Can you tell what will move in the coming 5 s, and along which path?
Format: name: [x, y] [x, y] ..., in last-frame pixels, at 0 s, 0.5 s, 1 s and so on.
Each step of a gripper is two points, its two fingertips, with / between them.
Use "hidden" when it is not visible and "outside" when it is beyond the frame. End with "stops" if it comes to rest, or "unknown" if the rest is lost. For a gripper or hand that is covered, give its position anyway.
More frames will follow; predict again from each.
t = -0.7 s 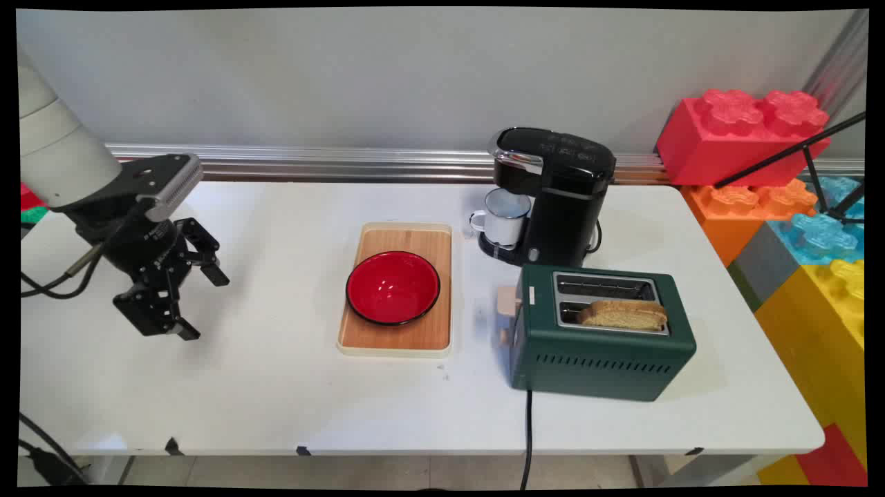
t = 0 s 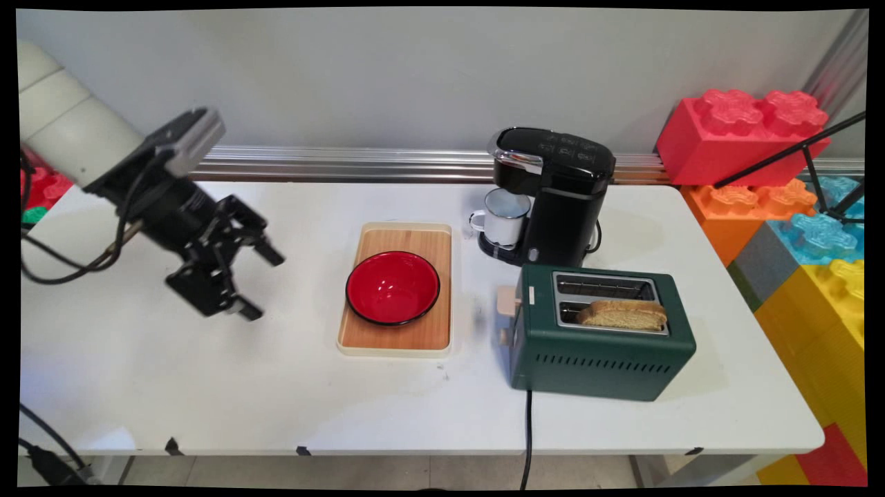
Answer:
beige toaster lever: [506, 301] [506, 301] [506, 301] [506, 301] [506, 301] [506, 301] [506, 301] [506, 302] [505, 309] [504, 315] [504, 321]
black robot gripper: [279, 261]/[257, 316] [305, 256]/[289, 297] [331, 252]/[320, 278] [357, 250]/[352, 262] [416, 258]/[412, 266] [472, 272]/[468, 281] [503, 284]/[499, 292] [515, 292]/[511, 298] [515, 298]/[511, 305] [514, 304]/[509, 311] [512, 310]/[508, 316]

